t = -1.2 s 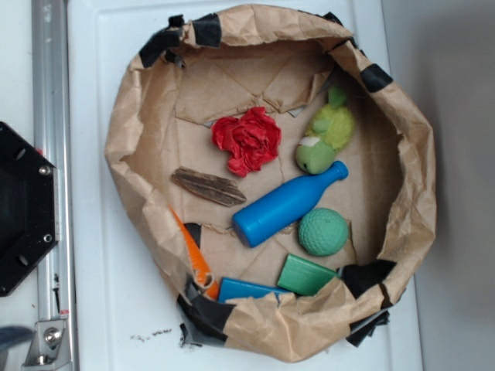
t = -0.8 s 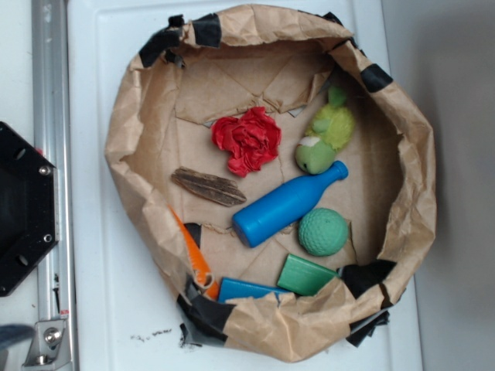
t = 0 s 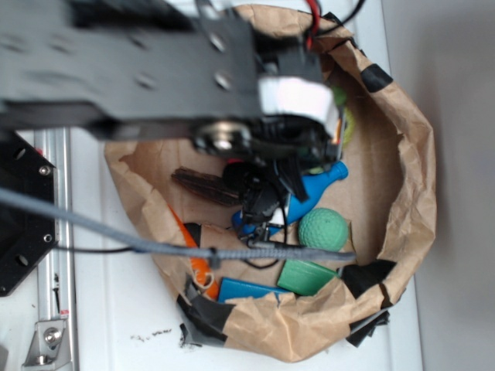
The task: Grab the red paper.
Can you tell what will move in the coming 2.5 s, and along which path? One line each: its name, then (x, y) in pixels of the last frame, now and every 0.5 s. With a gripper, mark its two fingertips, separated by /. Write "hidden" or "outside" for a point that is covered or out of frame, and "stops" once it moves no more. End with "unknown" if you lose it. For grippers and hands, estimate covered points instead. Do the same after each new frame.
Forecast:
crumpled red paper: (247, 140) (249, 140) (255, 140) (261, 140) (254, 128) (241, 117)
black robot gripper: (236, 128)/(290, 139) (233, 121)/(282, 136) (244, 126)/(282, 139) (255, 130)/(282, 142) (249, 119)/(273, 130) (237, 105)/(266, 117)

